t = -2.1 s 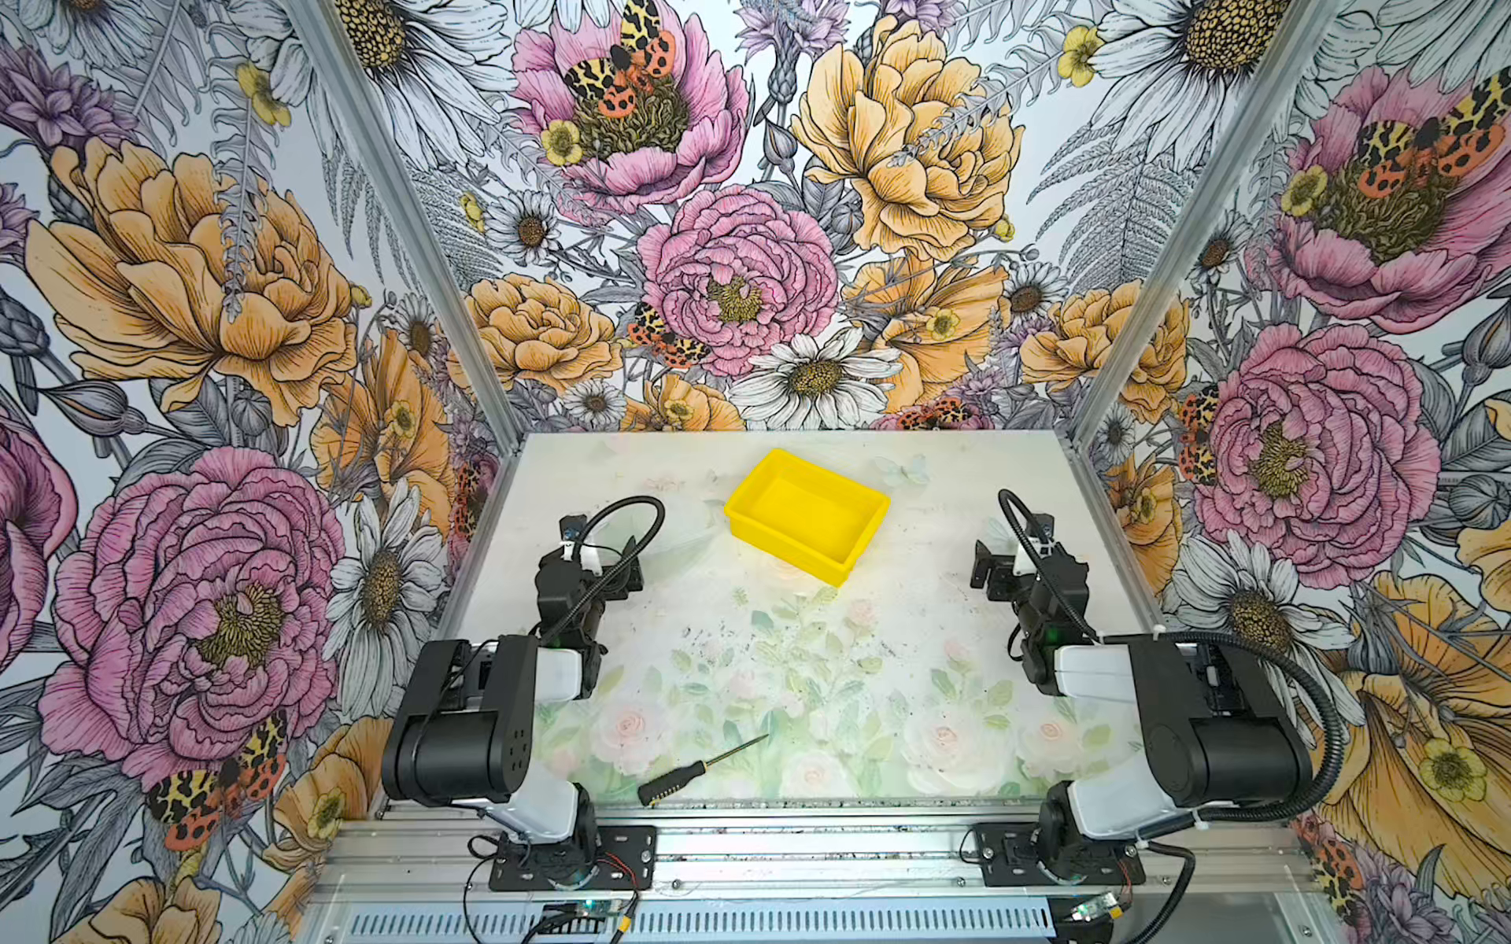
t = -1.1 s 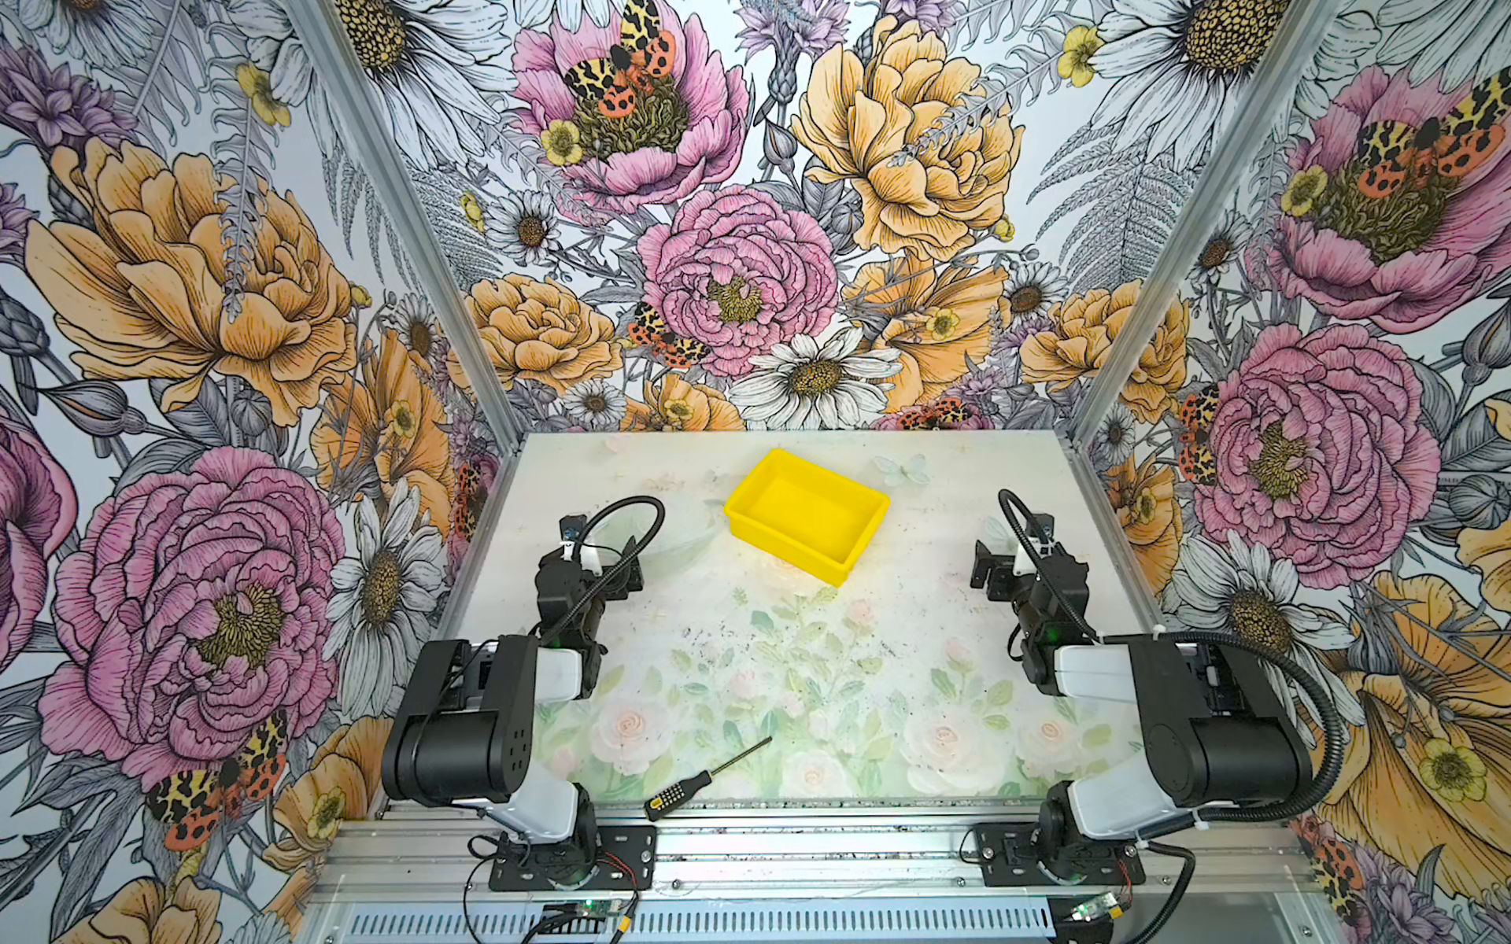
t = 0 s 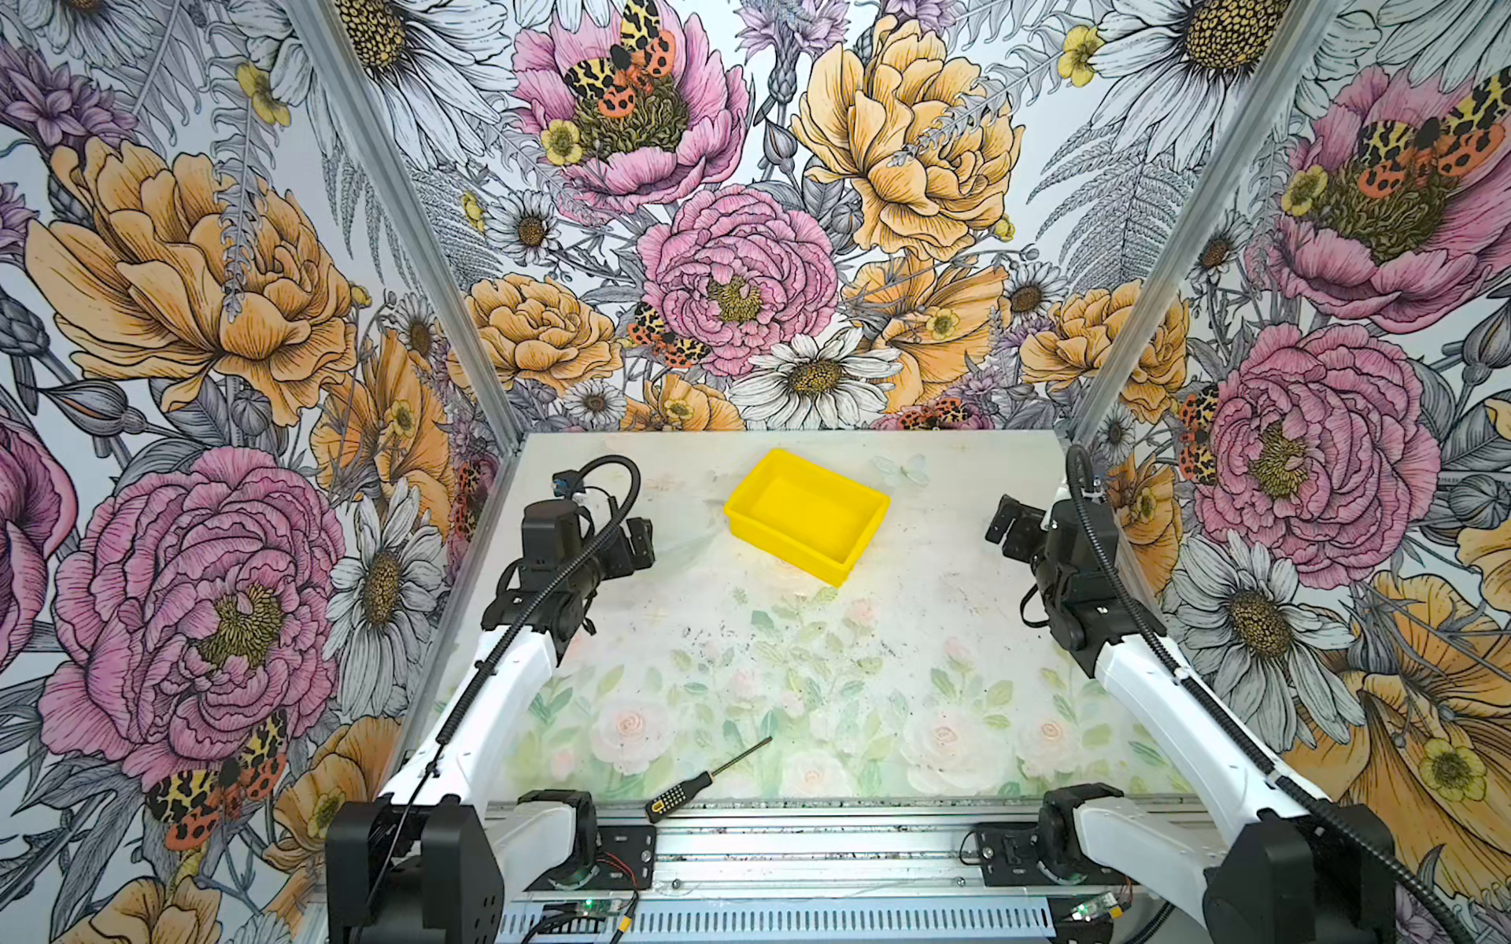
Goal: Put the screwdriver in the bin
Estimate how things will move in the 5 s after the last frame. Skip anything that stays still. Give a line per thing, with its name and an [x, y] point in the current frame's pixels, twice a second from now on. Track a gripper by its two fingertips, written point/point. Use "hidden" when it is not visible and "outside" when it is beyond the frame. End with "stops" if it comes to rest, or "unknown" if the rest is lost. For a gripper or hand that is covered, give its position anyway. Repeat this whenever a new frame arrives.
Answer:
black and yellow screwdriver: [701, 779] [701, 779] [701, 779] [701, 779] [699, 779] [692, 778] [692, 765] [706, 730] [712, 652] [741, 579] [777, 533]
left gripper: [619, 536]/[647, 526] [703, 636]/[712, 660] [732, 715]/[729, 756] [715, 746]/[725, 781] [700, 768]/[718, 793] [689, 769]/[705, 781] [685, 759]/[702, 763] [699, 725]/[716, 726] [705, 649]/[722, 646] [732, 575]/[748, 570] [767, 529]/[782, 524]
right gripper: [994, 514]/[1025, 526] [970, 561]/[1000, 571] [954, 581]/[987, 590] [955, 581]/[988, 590] [958, 579]/[991, 589] [963, 574]/[996, 586] [970, 571]/[1003, 584] [971, 578]/[1004, 592] [967, 579]/[1000, 591] [957, 557]/[989, 567] [950, 532]/[979, 541]

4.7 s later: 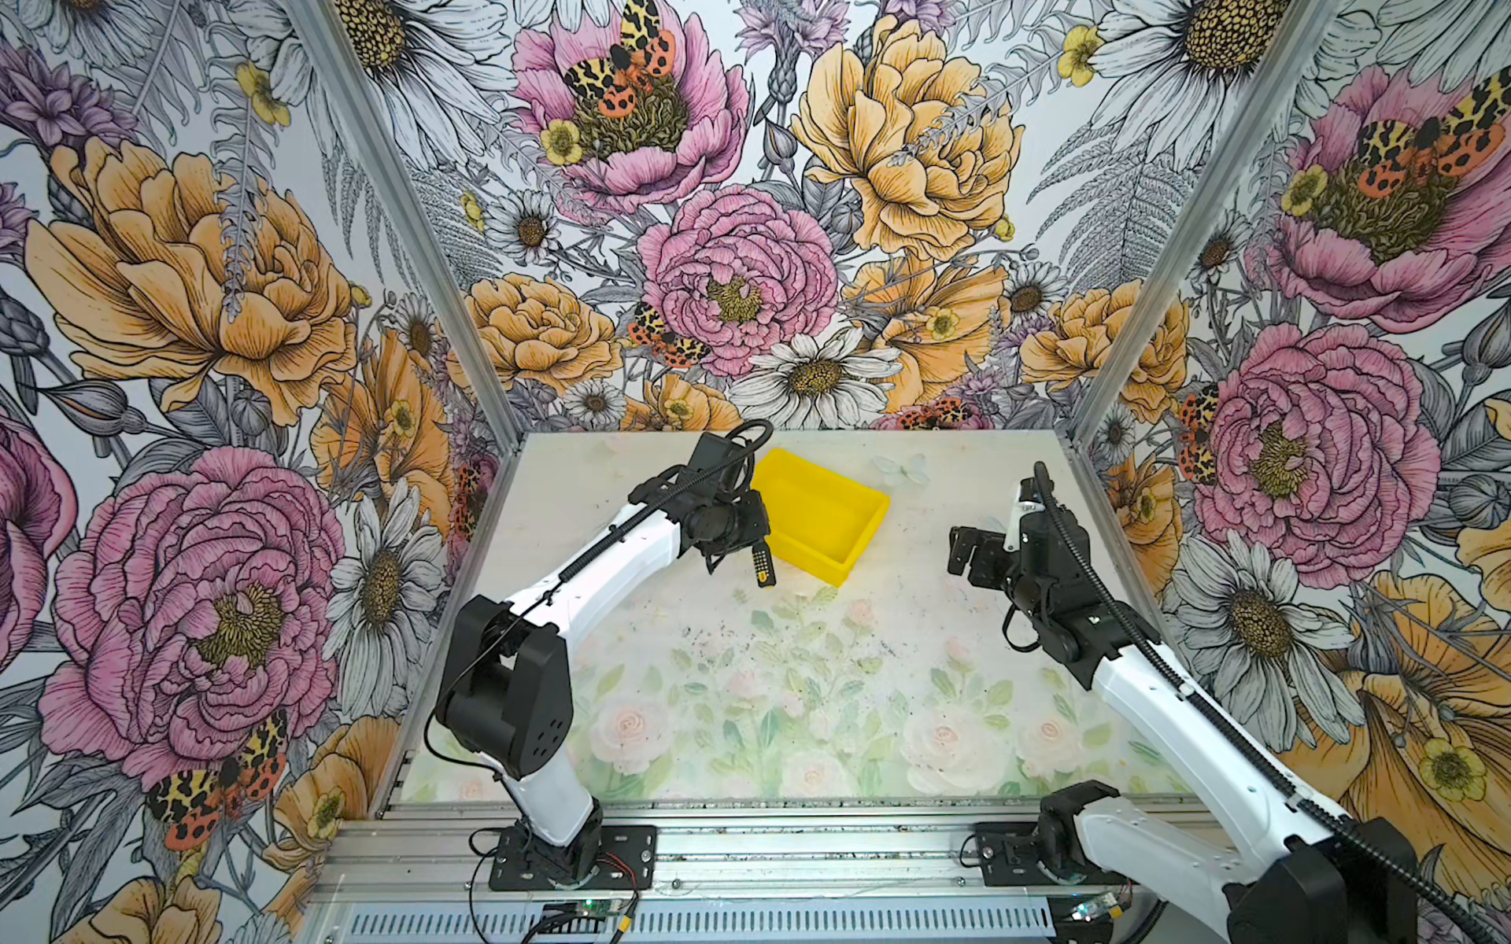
black and yellow screwdriver: [758, 548] [789, 524] [803, 516] [803, 521] [805, 516] [814, 511] [824, 504] stops
left gripper: [748, 543]/[765, 538] [780, 519]/[794, 514] [791, 511]/[805, 504] [791, 516]/[805, 509] [793, 511]/[807, 504] [781, 518]/[809, 498] [771, 509]/[812, 480] [761, 495]/[800, 477] [721, 517]/[750, 512] [641, 566]/[675, 562] [592, 581]/[631, 576]
right gripper: [951, 543]/[982, 552] [947, 525]/[976, 534] [937, 522]/[968, 528] [926, 520]/[957, 525] [931, 510]/[960, 517] [934, 507]/[962, 514] [938, 505]/[966, 513] [942, 508]/[970, 517] [946, 523]/[975, 533] [963, 555]/[994, 565] [989, 594]/[1022, 602]

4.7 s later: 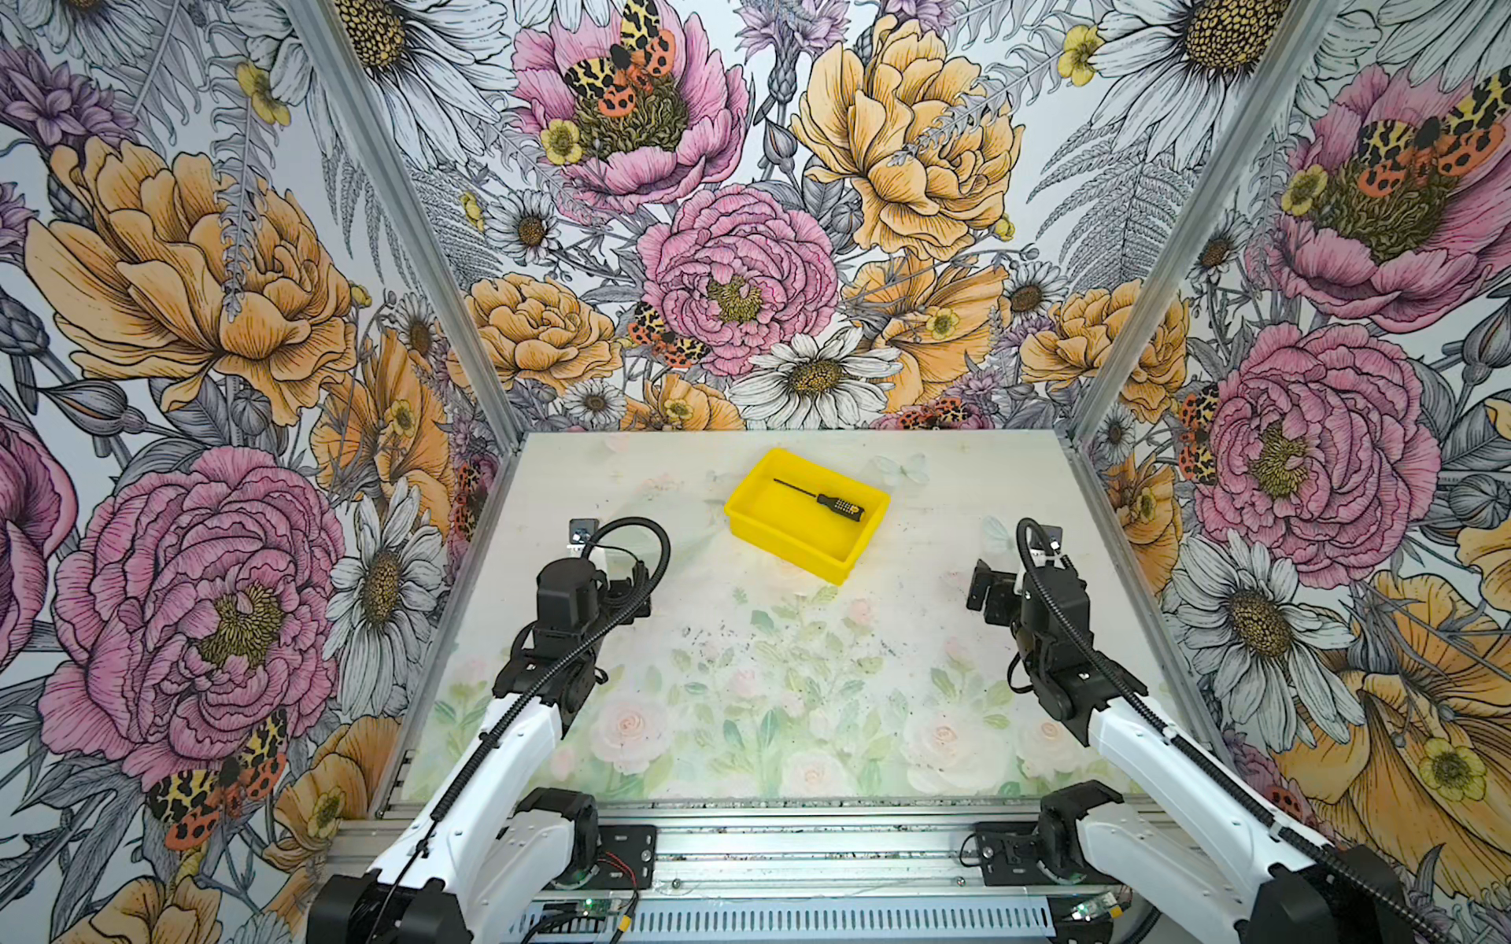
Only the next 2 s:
left gripper: [607, 581]/[645, 576] [581, 580]/[621, 575] [577, 570]/[617, 565] [582, 554]/[622, 550] [585, 551]/[625, 546]
right gripper: [975, 571]/[1008, 583] [997, 610]/[1031, 614] [980, 588]/[1015, 591] [969, 561]/[1005, 565] [979, 550]/[1015, 555]

